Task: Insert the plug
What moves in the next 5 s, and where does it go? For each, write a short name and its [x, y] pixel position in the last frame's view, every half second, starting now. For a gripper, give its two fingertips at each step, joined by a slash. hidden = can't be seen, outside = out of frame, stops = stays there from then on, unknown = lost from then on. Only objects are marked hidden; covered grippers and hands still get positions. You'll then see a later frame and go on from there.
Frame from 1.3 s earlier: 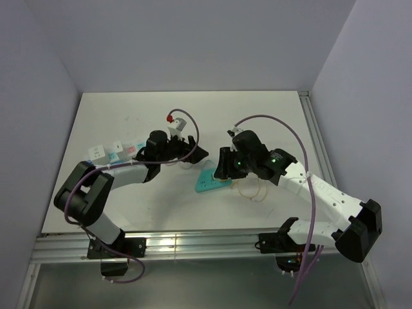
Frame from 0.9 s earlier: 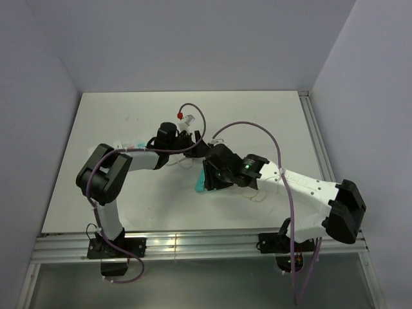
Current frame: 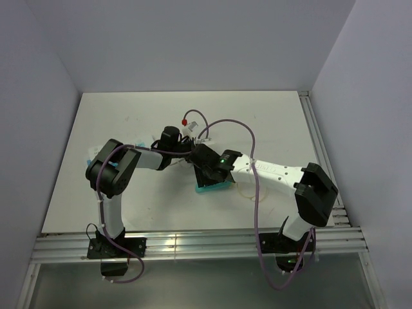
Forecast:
robot's left gripper: [209, 160]/[213, 160] [210, 160]/[213, 160] [210, 160]/[213, 160] [210, 160]/[212, 160] [211, 160]/[213, 160] [211, 160]/[212, 160] [211, 159]/[212, 159] [211, 160]/[213, 160] [208, 160]/[213, 159] [192, 143]/[205, 144] [149, 164]/[166, 163]
robot's right gripper: [201, 183]/[211, 180] [200, 182]/[210, 179] [200, 182]/[210, 180] [199, 182]/[209, 179] [199, 182]/[209, 180] [199, 184]/[209, 181] [198, 185]/[208, 183] [192, 182]/[212, 176] [197, 164]/[220, 159] [227, 158]/[249, 156] [251, 162]/[271, 165]

